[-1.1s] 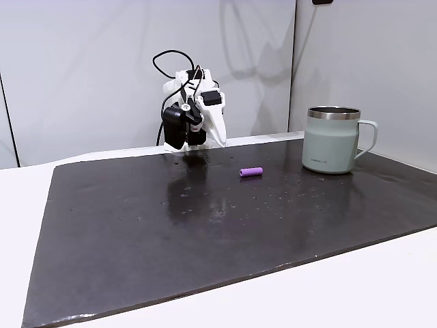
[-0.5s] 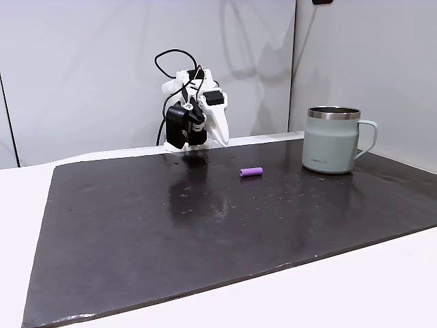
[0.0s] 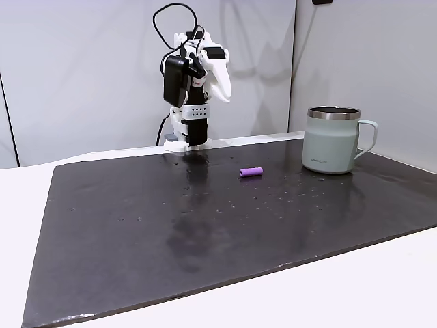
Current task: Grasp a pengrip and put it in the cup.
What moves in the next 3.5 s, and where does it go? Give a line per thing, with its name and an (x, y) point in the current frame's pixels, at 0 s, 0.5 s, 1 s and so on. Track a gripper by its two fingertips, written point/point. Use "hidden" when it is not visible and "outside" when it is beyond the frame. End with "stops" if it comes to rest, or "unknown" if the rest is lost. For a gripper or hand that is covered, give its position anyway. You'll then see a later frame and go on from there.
purple pen grip: (251, 172) (251, 172) (251, 172) (251, 172) (250, 171) (252, 145) (261, 87) (302, 61)
white robot gripper: (229, 100)/(225, 101) (246, 100)/(242, 102) (252, 121)/(249, 121) (254, 157)/(250, 151) (252, 175)/(249, 168) (254, 148)/(251, 145) (264, 89)/(261, 88) (306, 61)/(299, 61)

